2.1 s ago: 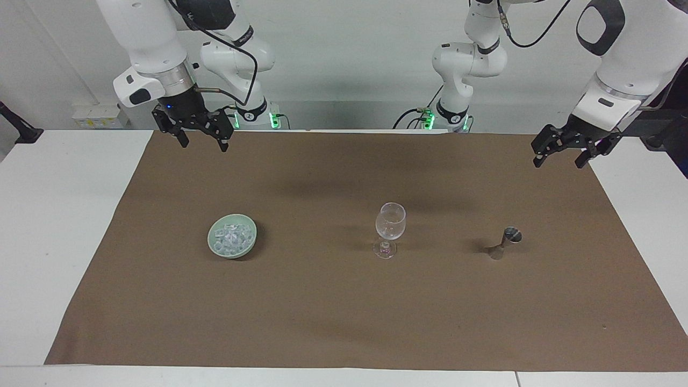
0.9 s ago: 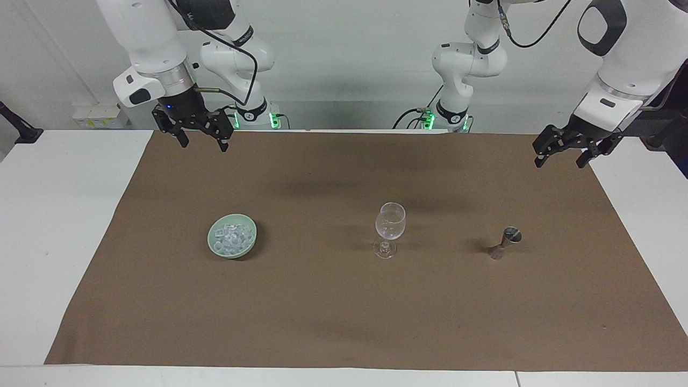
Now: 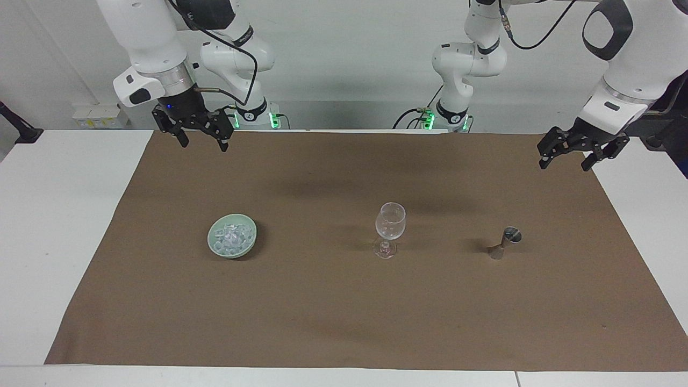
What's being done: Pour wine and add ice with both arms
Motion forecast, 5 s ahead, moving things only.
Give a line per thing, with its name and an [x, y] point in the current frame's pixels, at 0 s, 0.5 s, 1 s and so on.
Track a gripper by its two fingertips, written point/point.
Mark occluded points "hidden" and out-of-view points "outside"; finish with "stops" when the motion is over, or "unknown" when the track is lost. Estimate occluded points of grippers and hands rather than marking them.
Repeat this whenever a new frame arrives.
robot's left gripper: [553, 174]/[592, 178] [563, 182]/[599, 195] [565, 191]/[594, 214] [564, 206]/[587, 234] [543, 214]/[561, 244] [525, 221]/[539, 249] [506, 227]/[519, 255] [504, 229]/[518, 257] [502, 230]/[516, 258] [498, 232]/[512, 258] [496, 233]/[509, 257]

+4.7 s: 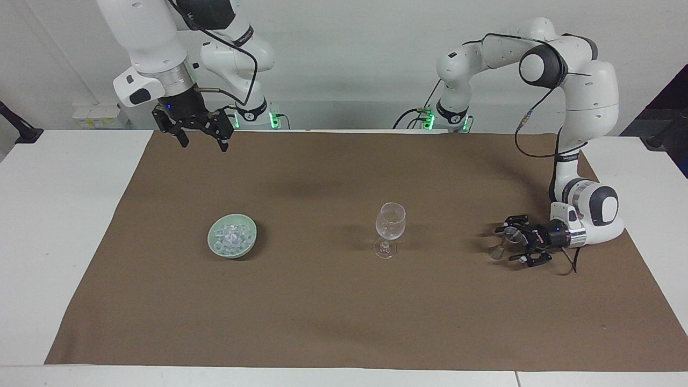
metal jigger: [505, 243] [505, 243] [505, 243] [505, 242] [505, 242] [506, 235] [499, 230] [463, 229] [443, 227] [429, 224] [429, 220]
robot's left gripper: [496, 232]/[510, 258] [496, 234]/[508, 257] [497, 238]/[505, 253] [499, 242]/[503, 249] [499, 243]/[502, 249] [505, 236]/[508, 243] [484, 232]/[487, 239] [456, 232]/[459, 239] [434, 229]/[436, 236] [420, 227]/[422, 233] [425, 221]/[428, 228]

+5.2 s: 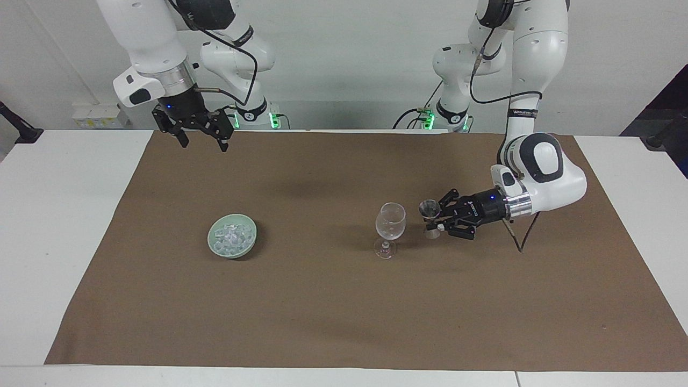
metal jigger: [431, 218] [429, 217] [423, 216] [422, 214] [421, 213] [419, 211] stops

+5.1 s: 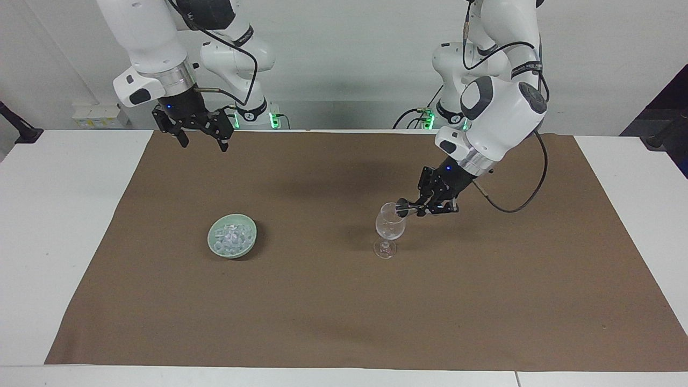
metal jigger: [415, 207] [415, 207] [416, 206] [415, 204] [414, 202] [412, 201] [415, 201] [419, 200] [415, 204] [435, 200] [455, 204]
robot's left gripper: [416, 209]/[420, 215] [420, 209]/[423, 215] [419, 207]/[422, 213] [419, 204]/[423, 210] [419, 202]/[423, 208] [415, 200]/[419, 206] [421, 199]/[425, 205] [425, 201]/[429, 206] [422, 203]/[426, 208] [440, 199]/[446, 204] [494, 210]/[498, 217]

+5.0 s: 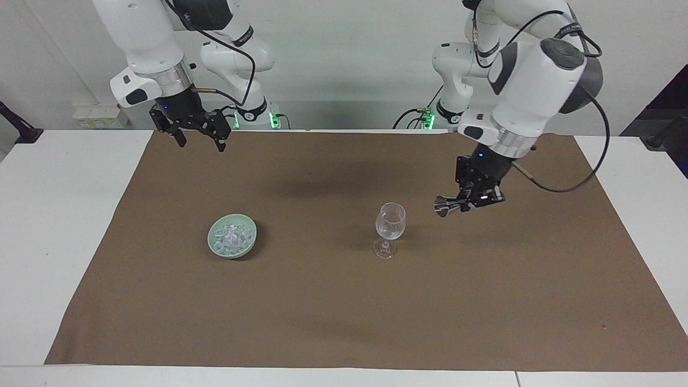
metal jigger: [454, 204] [505, 211] [536, 215] [524, 220] [511, 225] stops
clear ice cube: [229, 236] [229, 236] [229, 236] [229, 236] [229, 236] [229, 236] [229, 236] [229, 236] [229, 237] [225, 231] [216, 214]
robot's left gripper: [493, 210]/[497, 217] [520, 214]/[523, 221] [529, 216]/[532, 223] [511, 222]/[514, 228] [502, 226]/[505, 232] [503, 226]/[506, 232] [503, 226]/[507, 233] [514, 219]/[524, 238] [549, 203]/[563, 227] [567, 176]/[585, 205] [549, 159]/[578, 187]
robot's right gripper: [185, 144]/[222, 148] [182, 145]/[220, 148] [183, 145]/[221, 148] [182, 146]/[220, 149] [192, 189]/[228, 192] [212, 217]/[243, 219] [216, 230]/[244, 232] [217, 236]/[242, 238] [221, 239]/[240, 240] [222, 236]/[231, 237] [213, 214]/[223, 216]

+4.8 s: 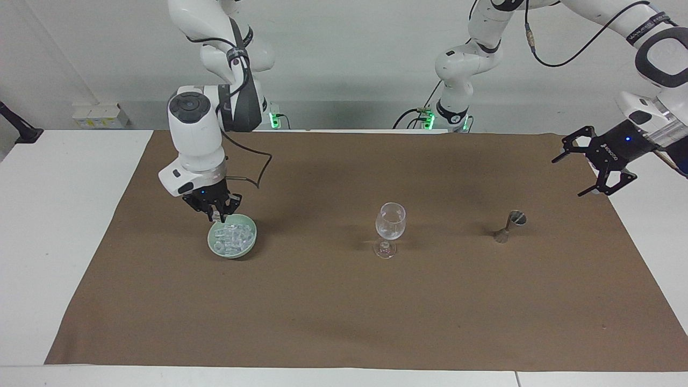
clear ice cube: [216, 216] [216, 209] [215, 205] [247, 188] [298, 174] [366, 169] [378, 176] [385, 193] [393, 204] stops
robot's left gripper: [555, 163]/[580, 193] [537, 152]/[573, 171] [530, 145]/[566, 145] [530, 151]/[567, 148] [532, 156]/[569, 154] [531, 158]/[568, 155] [531, 158]/[567, 156] [534, 157]/[571, 155] [535, 159]/[572, 156] [539, 157]/[576, 154] [537, 162]/[573, 160]
robot's right gripper: [213, 219]/[223, 220] [213, 211]/[223, 212] [214, 205]/[224, 206] [242, 190]/[252, 190] [312, 171]/[322, 171] [370, 174]/[380, 172] [374, 179]/[385, 177] [381, 198]/[391, 196] [389, 208]/[399, 206] stops

